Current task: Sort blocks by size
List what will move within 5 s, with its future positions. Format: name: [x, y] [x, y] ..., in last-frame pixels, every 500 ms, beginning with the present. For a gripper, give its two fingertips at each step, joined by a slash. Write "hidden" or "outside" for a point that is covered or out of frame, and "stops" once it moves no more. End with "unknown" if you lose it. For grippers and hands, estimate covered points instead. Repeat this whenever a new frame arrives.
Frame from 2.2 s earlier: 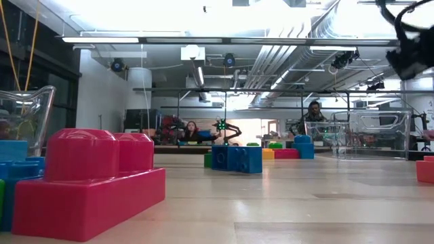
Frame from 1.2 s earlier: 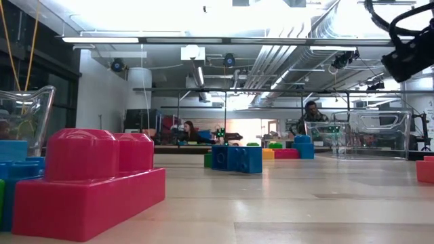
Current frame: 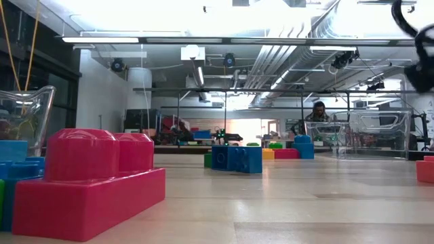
large blue block: hidden [279, 33] [48, 36] [3, 38] [9, 83] [16, 128] [18, 138] stops
robot's left gripper: outside outside outside outside outside outside outside [231, 13]/outside outside outside outside
robot's right gripper: outside [265, 14]/[281, 57] outside/[20, 45] outside [15, 38]/[56, 76] [218, 80]/[224, 84] [328, 76]/[350, 84] [279, 104]/[296, 107] [287, 132]/[306, 131] [289, 133]/[304, 133] [293, 142]/[308, 141]

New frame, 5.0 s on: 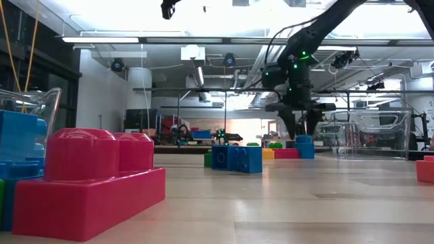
large blue block: [303, 147] [304, 147] [303, 108] [337, 108] [340, 145] stops
green block: [275, 149] [275, 149] [275, 149] [275, 149] [275, 149] [278, 145] [294, 124] [309, 102] [307, 89] [280, 86] [207, 72]
robot's left gripper: outside outside outside outside outside outside [201, 3]/outside [201, 1]/outside [206, 5]/outside outside outside
robot's right gripper: [293, 142]/[308, 141] [293, 152]/[307, 151] [277, 117]/[284, 118] [337, 112]/[345, 111] [311, 100]/[333, 103] [264, 129]/[287, 133] [264, 155]/[284, 156] [269, 131]/[277, 132] [337, 105]/[345, 104] [309, 101]/[317, 104] [186, 65]/[190, 77]

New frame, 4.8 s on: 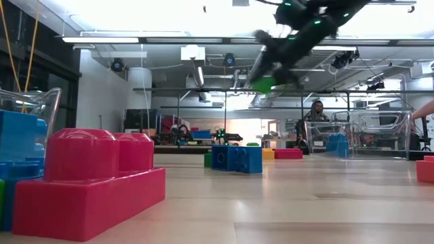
large blue block: [337, 146] [337, 146] [337, 146] [337, 146] [337, 146] [337, 146] [337, 146] [341, 146] [343, 135] [288, 107] [174, 71]
green block: [264, 85] [121, 52] [7, 26] hidden hidden hidden hidden hidden hidden hidden hidden
robot's right gripper: [247, 85]/[253, 91] [72, 3]/[79, 26] outside [97, 55]/[118, 77] [239, 88]/[246, 92] [320, 98]/[336, 100] [330, 131]/[348, 130] [330, 147]/[347, 146] [337, 149]/[345, 148] [288, 82]/[295, 86] [158, 62]/[161, 76]

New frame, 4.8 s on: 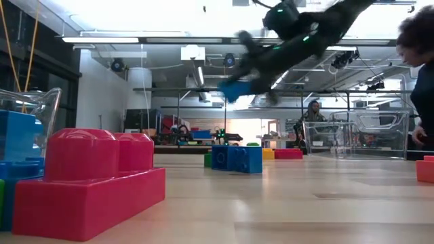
large blue block: [235, 90] [89, 44] [22, 41] hidden hidden hidden hidden hidden hidden hidden hidden
robot's left gripper: outside outside outside outside outside [123, 103]/[140, 101] [96, 127]/[115, 129] [94, 138]/[112, 139] [98, 145]/[108, 146] [107, 112]/[112, 111] [14, 39]/[20, 31]
robot's right gripper: [220, 86]/[226, 95] [73, 25]/[77, 43] outside/[14, 23] [69, 29]/[88, 63] [211, 105]/[219, 114] [257, 73]/[271, 92] [261, 77]/[276, 96] stops

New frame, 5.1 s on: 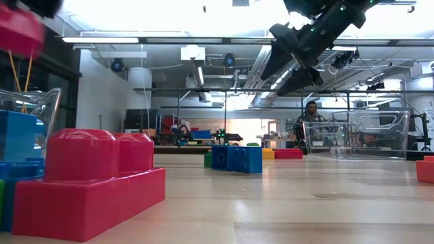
green block: [252, 150] [252, 150] [252, 150] [252, 150] [252, 150] [252, 150] [251, 150] [247, 150] [244, 150] [242, 150] [225, 137]
robot's left gripper: outside outside outside [58, 38]/outside [194, 94]/[202, 80] [199, 46]/[203, 29] [179, 21]/[182, 2] [179, 28]/[182, 10] [179, 28]/[182, 10] [177, 33]/[181, 16] [177, 34]/[181, 16]
robot's right gripper: [262, 81]/[277, 96] [262, 82]/[277, 96] [264, 84]/[280, 97] [255, 61]/[267, 84] [263, 85]/[284, 105] [241, 130]/[262, 133] [247, 149]/[262, 147] [238, 150]/[252, 150] [234, 147]/[247, 147] [229, 151]/[243, 151] [229, 162]/[241, 161]

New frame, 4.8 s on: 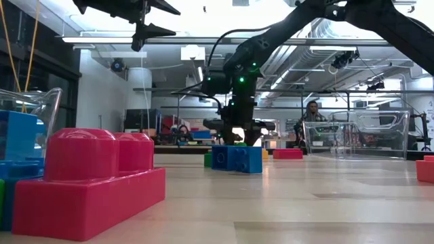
green block: [240, 150] [202, 118] [125, 72] [22, 22] [18, 91] hidden hidden hidden hidden hidden hidden
robot's left gripper: [177, 34]/[181, 16] [173, 2]/outside outside outside outside outside outside [199, 24]/[198, 3] outside [185, 33]/[187, 8] [161, 11]/outside
robot's right gripper: [229, 161]/[243, 161] [212, 138]/[220, 139] [94, 73]/[102, 87] outside outside [143, 80]/[152, 97] [246, 107]/[251, 116] [329, 76]/[343, 97] [291, 85]/[290, 99] [260, 143]/[254, 142] [250, 157]/[247, 156]

